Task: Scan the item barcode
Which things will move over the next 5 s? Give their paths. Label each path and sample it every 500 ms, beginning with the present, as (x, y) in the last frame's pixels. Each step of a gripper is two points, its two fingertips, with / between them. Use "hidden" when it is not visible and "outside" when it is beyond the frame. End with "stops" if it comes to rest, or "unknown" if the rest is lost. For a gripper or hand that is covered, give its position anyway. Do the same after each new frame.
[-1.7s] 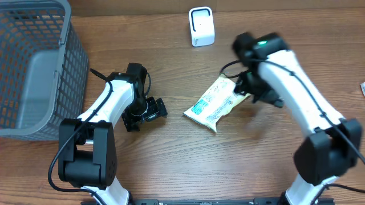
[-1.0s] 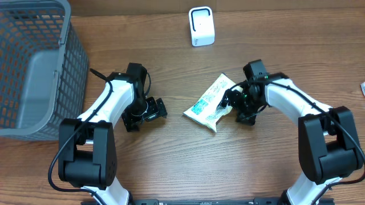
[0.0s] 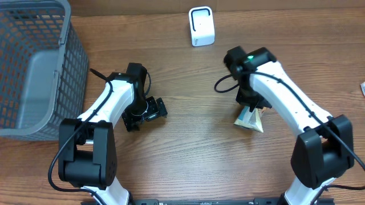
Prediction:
pale yellow snack packet: (251, 107) (268, 124) (244, 126) (232, 127) (226, 128) (229, 128) (233, 128) (234, 128) (233, 126) (212, 120) (155, 97)
robot's left gripper: (140, 129)/(164, 118) (141, 127)/(164, 116) (141, 126)/(164, 115) (161, 123)/(183, 114) (196, 127)/(218, 123) (215, 139)/(232, 135) (217, 137)/(235, 133) (217, 136)/(237, 129) (218, 135)/(232, 130) (212, 134)/(212, 134) (149, 90)/(149, 90)
robot's right gripper: (261, 106)/(261, 106) (272, 122)/(272, 122) (243, 130)/(249, 130) (217, 97)/(240, 98) (255, 68)/(284, 78) (258, 67)/(287, 77) (260, 80)/(282, 87) (256, 119)/(261, 120) (234, 122)/(236, 123) (248, 118)/(251, 119) (254, 114)/(258, 114)

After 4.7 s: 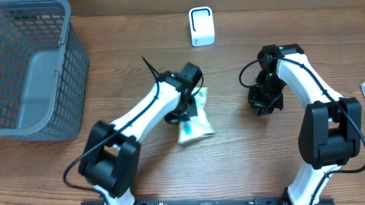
pale yellow snack packet: (193, 115) (145, 97) (139, 113) (139, 113) (139, 113) (139, 113) (139, 113) (139, 110) (140, 104) (154, 103) (180, 106)
robot's left gripper: (186, 122)/(186, 122) (137, 82)/(137, 82) (144, 93)/(144, 93) (101, 64)/(130, 54) (54, 73)/(83, 51) (44, 78)/(72, 55) (49, 77)/(77, 54) (50, 76)/(78, 54) (50, 76)/(78, 54) (56, 73)/(85, 53) (81, 65)/(110, 49)
robot's right gripper: (253, 116)/(257, 116) (255, 113)/(259, 113) (254, 111)/(257, 111) (223, 101)/(235, 100) (164, 116)/(177, 105) (135, 133)/(147, 114) (137, 152)/(143, 132) (144, 145)/(148, 127) (159, 126)/(159, 126) (161, 103)/(161, 103) (193, 90)/(197, 89)

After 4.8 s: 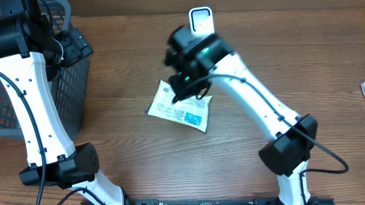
pale yellow snack packet: (180, 106) (180, 106) (180, 106) (180, 106) (179, 106) (177, 108) (174, 107) (175, 119) (175, 124) (173, 124) (171, 124)
robot's left gripper: (62, 71)/(91, 52) (98, 64)/(129, 51) (94, 66)/(125, 53) (94, 66)/(125, 53) (94, 66)/(125, 53) (94, 66)/(125, 53) (94, 66)/(125, 53) (94, 66)/(125, 53) (115, 80)/(144, 70) (117, 90)/(146, 80) (117, 90)/(146, 80)
robot's right gripper: (179, 96)/(179, 96) (195, 81)/(213, 73) (173, 115)/(187, 93) (179, 122)/(190, 100) (184, 110)/(185, 109) (167, 109)/(167, 109) (176, 111)/(176, 111) (208, 104)/(215, 109) (200, 106)/(218, 113) (176, 120)/(192, 126) (178, 130)/(178, 130)

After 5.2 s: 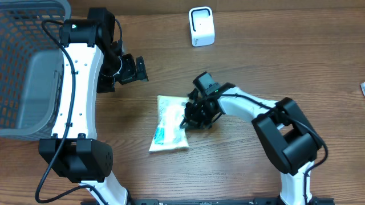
pale yellow snack packet: (171, 124) (215, 112) (238, 109) (218, 120) (216, 121) (215, 120) (215, 91) (215, 24) (202, 24) (213, 28) hidden
robot's left gripper: (117, 90)/(145, 80) (117, 87)/(145, 78) (117, 87)/(145, 77) (117, 87)/(145, 78) (120, 89)/(148, 80) (121, 88)/(150, 79) (121, 87)/(150, 78) stops
robot's right gripper: (183, 127)/(183, 127) (237, 95)/(237, 95) (240, 110)/(240, 110) (185, 123)/(200, 121) (202, 106)/(220, 105) (209, 122)/(222, 120) (211, 109)/(211, 109) (221, 12)/(221, 12) (205, 26)/(205, 26) (220, 25)/(220, 25) (354, 23)/(354, 23)

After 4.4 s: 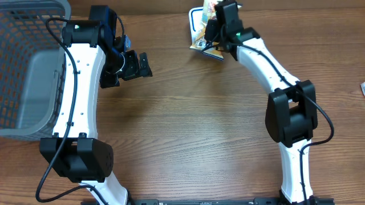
robot's right gripper: (215, 28)/(215, 28) (339, 15)/(339, 15) outside outside outside (292, 85)/(320, 104) (262, 101)/(292, 114) (275, 92)/(307, 98) (268, 111)/(299, 103) (256, 122)/(284, 109) (257, 122)/(285, 109)

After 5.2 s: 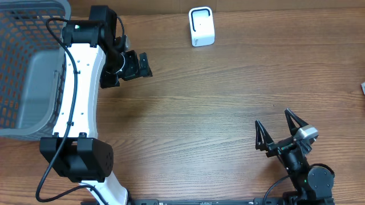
robot's left gripper: (122, 84)/(150, 75) (122, 84)/(150, 75) (122, 84)/(150, 75) (122, 84)/(150, 75) (116, 77)/(145, 70) (111, 98)/(142, 99) (107, 130)/(139, 133) (106, 124)/(138, 126) (104, 116)/(136, 117) (105, 120)/(136, 120) (105, 121)/(135, 119)

